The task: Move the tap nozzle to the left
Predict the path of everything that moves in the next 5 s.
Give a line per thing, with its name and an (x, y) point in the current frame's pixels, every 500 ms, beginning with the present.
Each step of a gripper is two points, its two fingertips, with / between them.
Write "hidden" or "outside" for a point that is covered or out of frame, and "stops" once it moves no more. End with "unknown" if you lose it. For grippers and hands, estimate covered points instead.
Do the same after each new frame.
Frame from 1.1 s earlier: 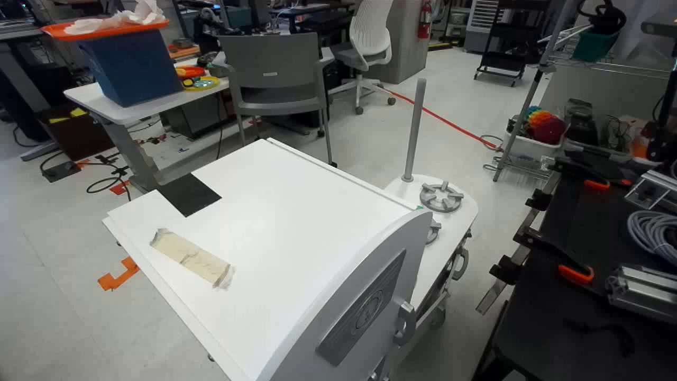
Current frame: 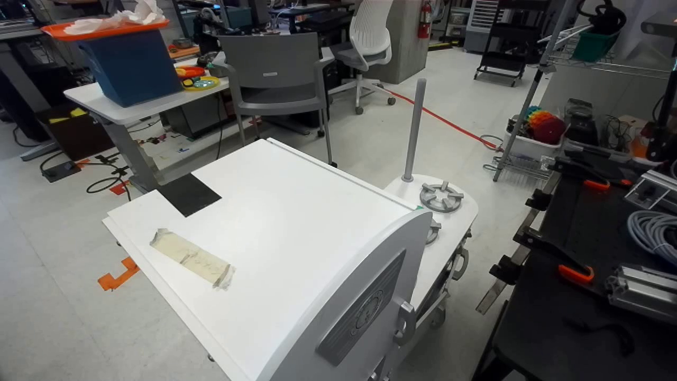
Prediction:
gripper: outside outside (557, 3)/(555, 12) (490, 73)/(478, 87) (446, 133)/(434, 149) (415, 171)/(406, 189) (398, 184)/(395, 204) (385, 194)/(387, 216) (370, 203)/(377, 226) (371, 215)/(383, 239) (373, 239)/(387, 264)

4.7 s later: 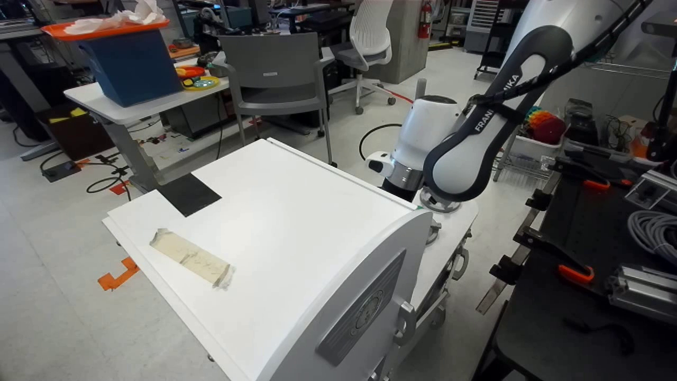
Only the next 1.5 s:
gripper: (373, 225)/(386, 249) (371, 242)/(383, 268) (391, 201)/(390, 223) (405, 177)/(401, 198)

